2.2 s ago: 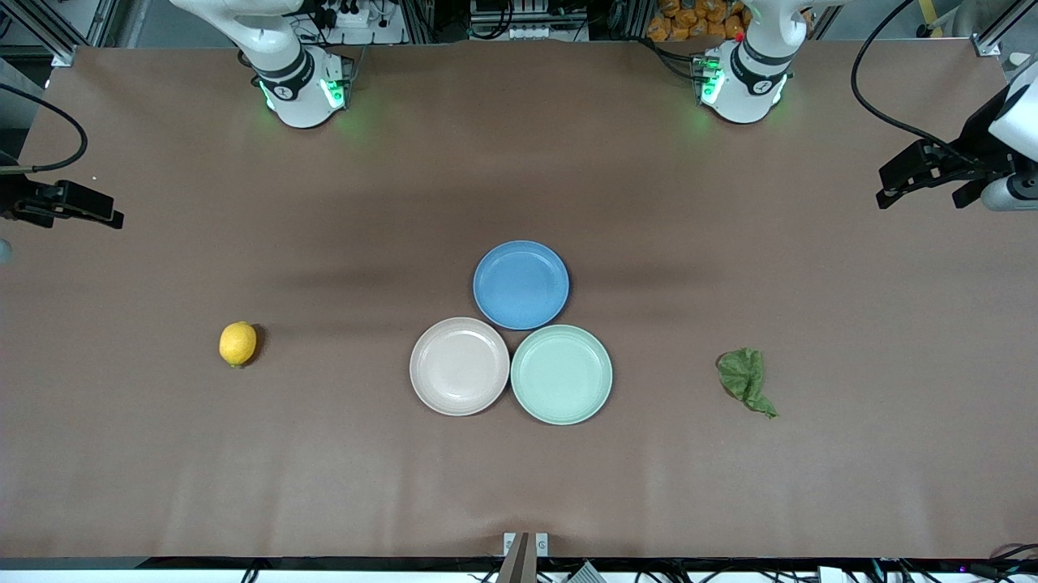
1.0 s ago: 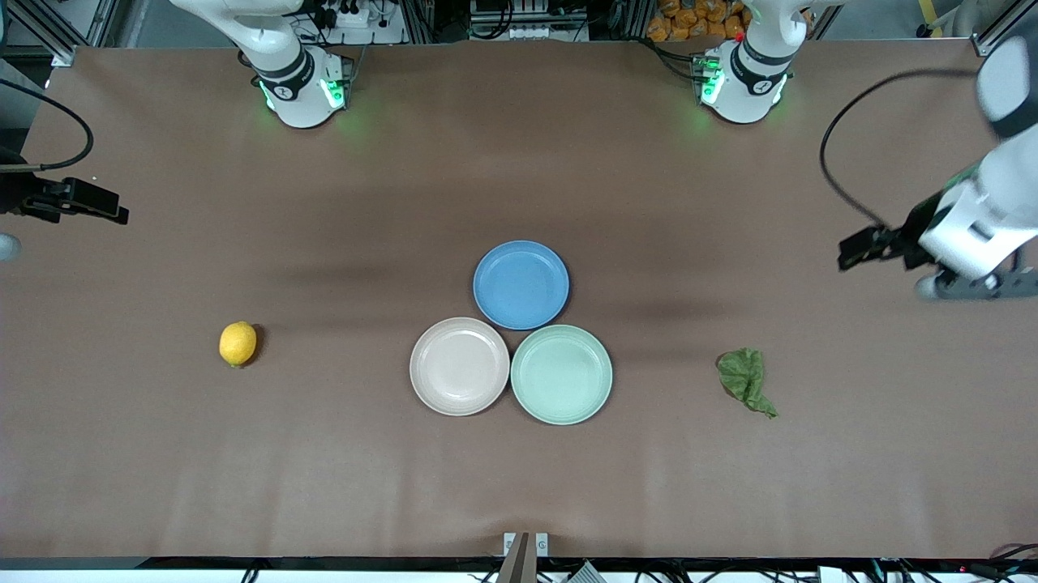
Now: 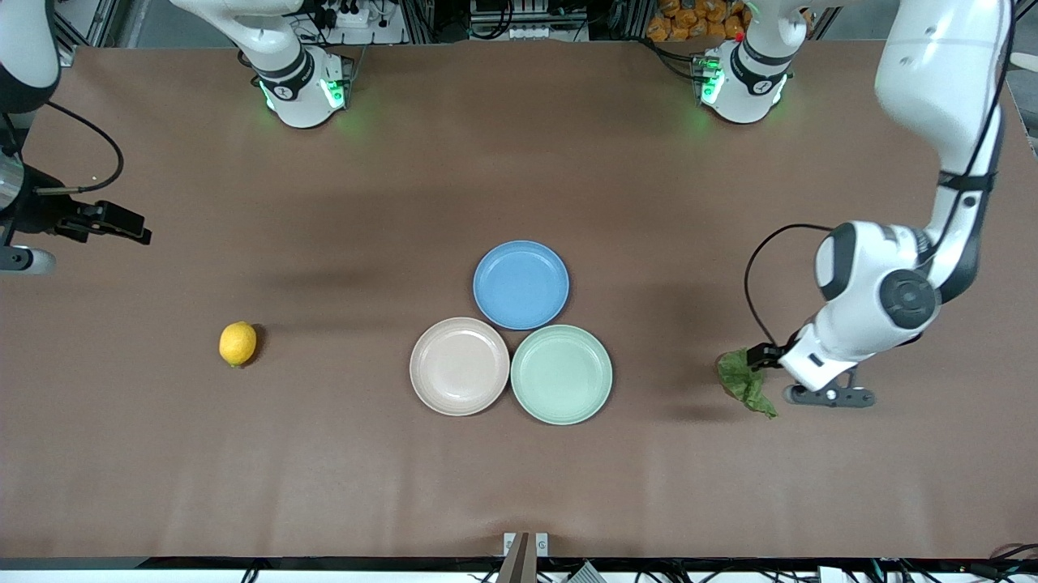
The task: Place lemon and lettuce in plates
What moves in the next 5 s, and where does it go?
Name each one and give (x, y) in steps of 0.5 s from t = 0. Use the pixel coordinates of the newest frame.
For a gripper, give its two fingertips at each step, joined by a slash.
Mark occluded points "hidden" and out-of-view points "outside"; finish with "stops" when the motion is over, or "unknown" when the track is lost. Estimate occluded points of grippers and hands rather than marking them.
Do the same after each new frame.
green lettuce leaf: (744, 379) (745, 380) (748, 385) (735, 387) (673, 382) (602, 376) (582, 375) stops
robot's left gripper: (755, 367)/(803, 370) (737, 378)/(783, 382) (730, 379)/(762, 382) (732, 387)/(734, 387) (663, 383)/(665, 383) (593, 375)/(595, 375) (567, 372)/(582, 369) (566, 380)/(608, 372) (626, 380)/(673, 365) (733, 357)/(788, 341) (839, 310)/(904, 300)
robot's right gripper: (90, 236)/(147, 238) (110, 247)/(165, 248) (128, 260)/(181, 261) (149, 274)/(199, 276) (167, 284)/(214, 286) (184, 297)/(229, 299) (195, 310)/(239, 312) (209, 318)/(251, 321) (213, 323)/(254, 326) (217, 333)/(257, 337) (221, 339)/(260, 344)

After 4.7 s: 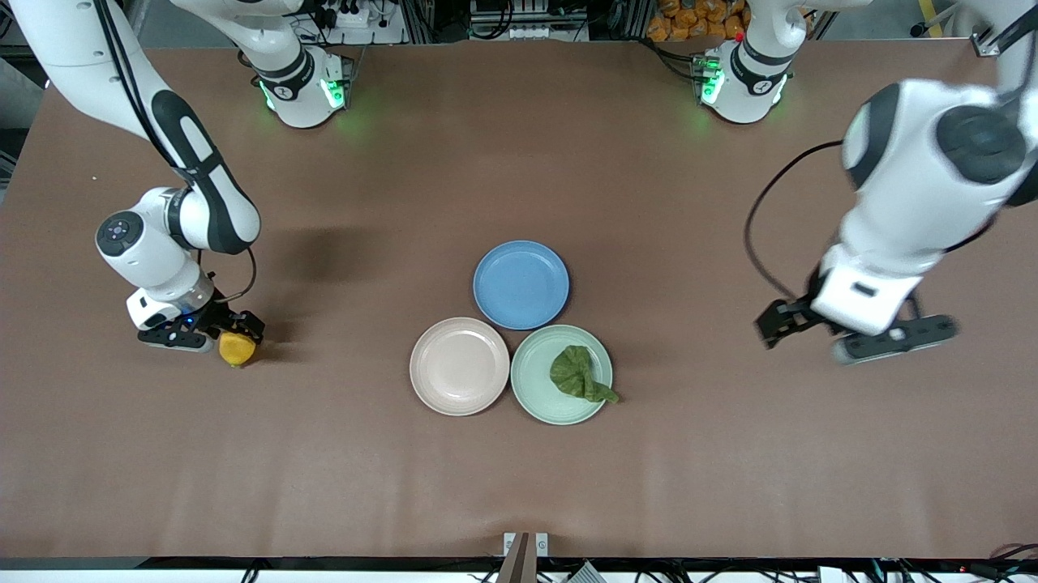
yellow lemon: (237, 345) (237, 346) (236, 347) (232, 347) (229, 347) (227, 348) (224, 350) (231, 350) (241, 351) (260, 352) (318, 352)
robot's left gripper: (772, 342)/(831, 329) (859, 298)/(925, 288) (884, 257)/(953, 245) (895, 230)/(967, 217) (896, 213)/(967, 201) (880, 210)/(947, 200) stops
robot's right gripper: (218, 336)/(258, 340) (222, 339)/(261, 344) (223, 343)/(261, 348) (223, 346)/(261, 350) (224, 348)/(250, 350) (222, 352)/(248, 354) (220, 353)/(247, 355) (214, 351)/(241, 353) (215, 349)/(242, 351) (256, 351)/(283, 357) (303, 355)/(332, 359)

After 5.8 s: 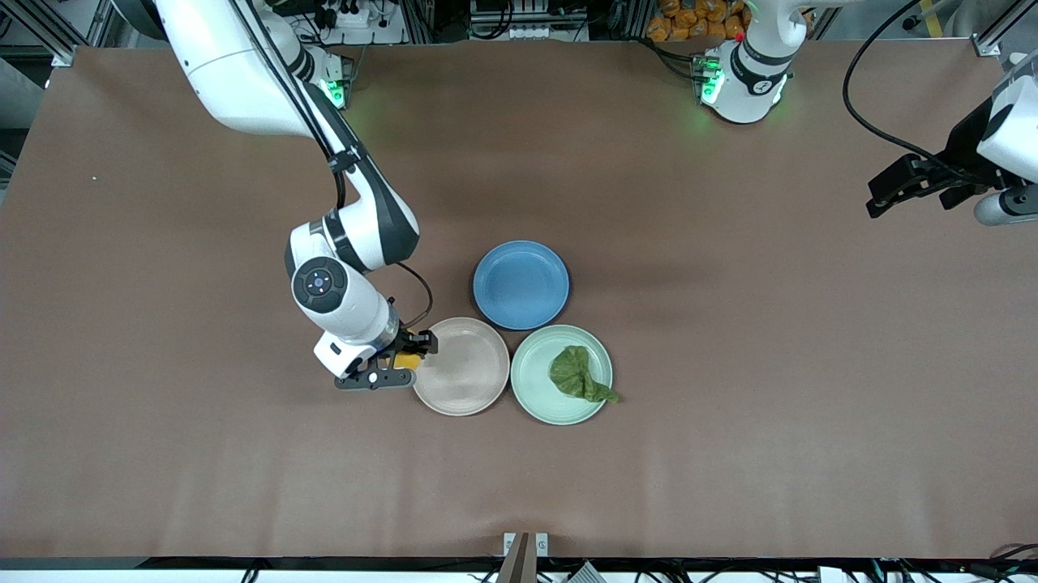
yellow lemon: (409, 353) (430, 357) (445, 360) stops
robot's right gripper: (394, 356)/(424, 354) (409, 373)/(439, 370) (436, 366)/(466, 362) (425, 369)/(469, 363) (416, 364)/(461, 359) (379, 362)/(426, 360) (311, 363)/(360, 356) (247, 366)/(295, 365) (196, 363)/(245, 367) (160, 355)/(210, 361) (146, 325)/(196, 333)

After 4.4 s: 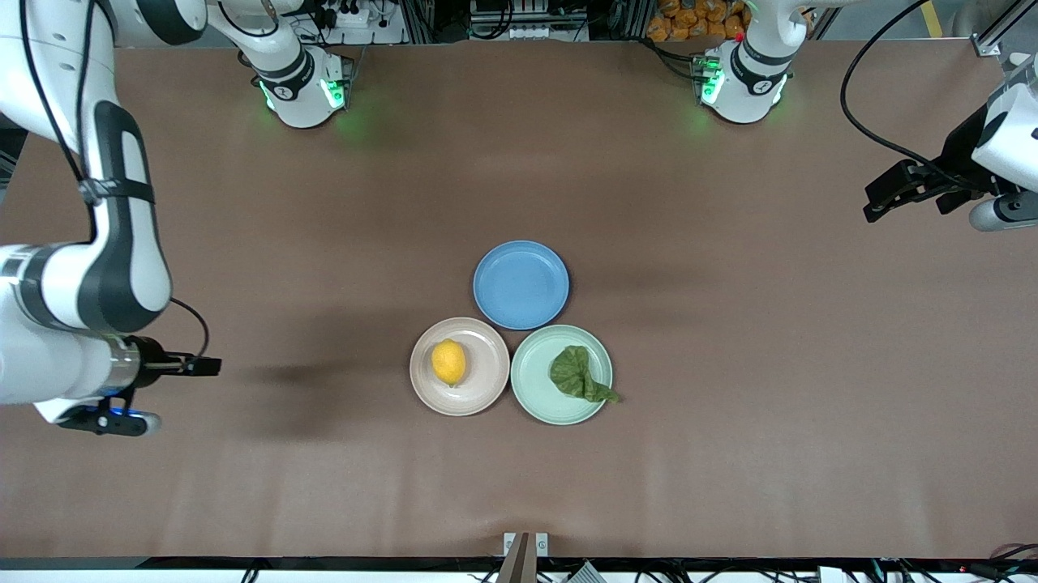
robot's right gripper: (168, 359)/(218, 365) (144, 332)/(194, 340) (148, 303)/(198, 311) (166, 294)/(213, 301) (178, 278)/(224, 285) (187, 264)/(232, 270) (161, 250)/(209, 257) (122, 231)/(175, 239) (79, 214)/(138, 223) (49, 205)/(113, 214) (45, 207)/(110, 215)

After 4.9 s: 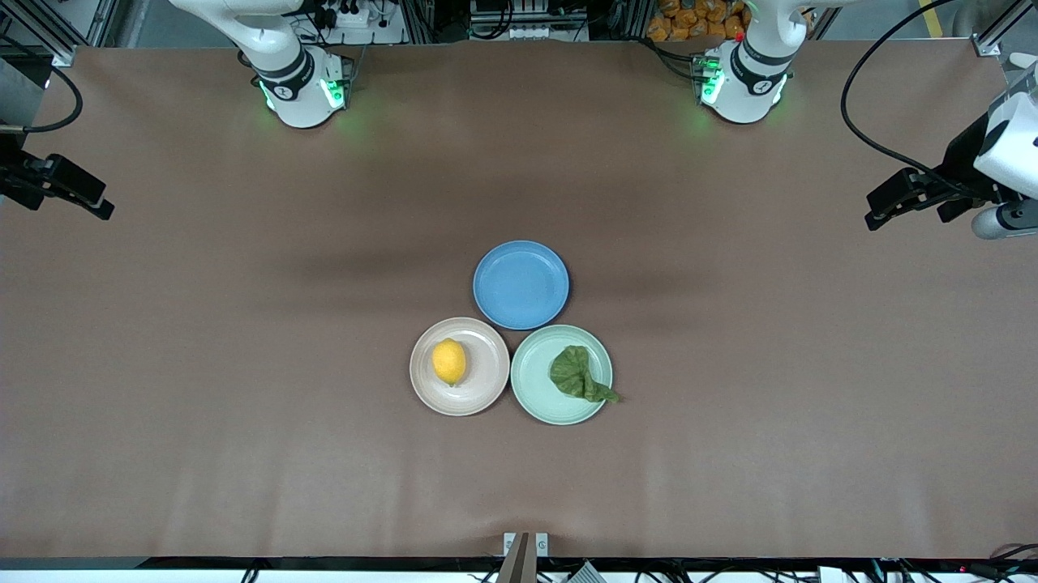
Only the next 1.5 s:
robot's right gripper: (44, 205)/(108, 214) (55, 215)/(119, 223) (61, 221)/(124, 229) (57, 224)/(122, 232)

